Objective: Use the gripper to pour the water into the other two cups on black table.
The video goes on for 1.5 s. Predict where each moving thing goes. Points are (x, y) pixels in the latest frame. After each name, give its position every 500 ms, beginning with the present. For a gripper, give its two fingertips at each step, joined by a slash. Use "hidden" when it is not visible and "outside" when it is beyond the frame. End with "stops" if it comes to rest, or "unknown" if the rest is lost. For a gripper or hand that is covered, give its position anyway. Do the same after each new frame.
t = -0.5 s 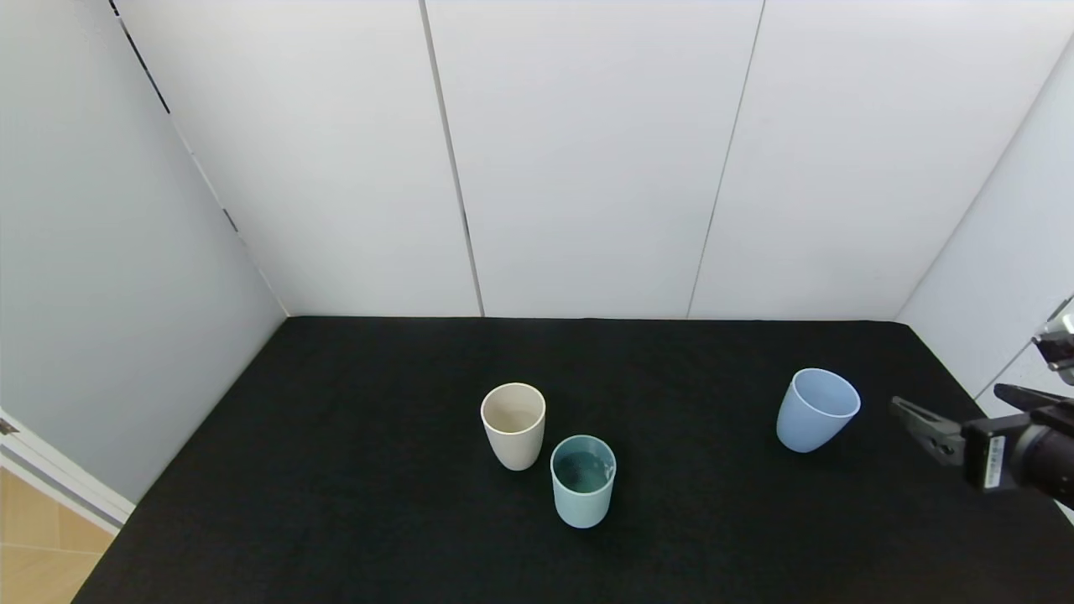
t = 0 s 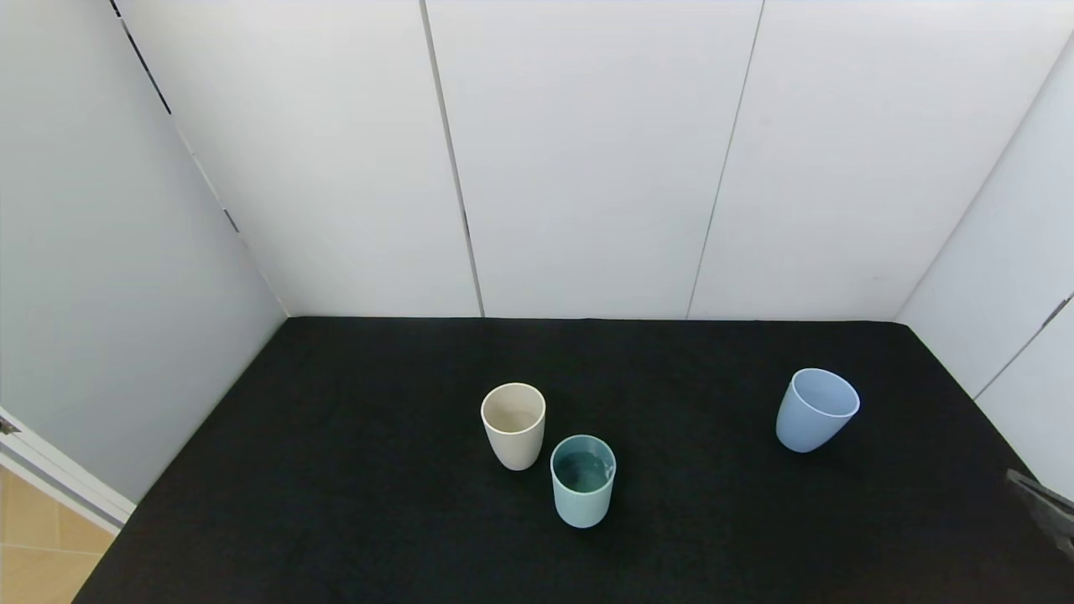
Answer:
robot's right gripper: (1013, 477)/outside outside outside outside

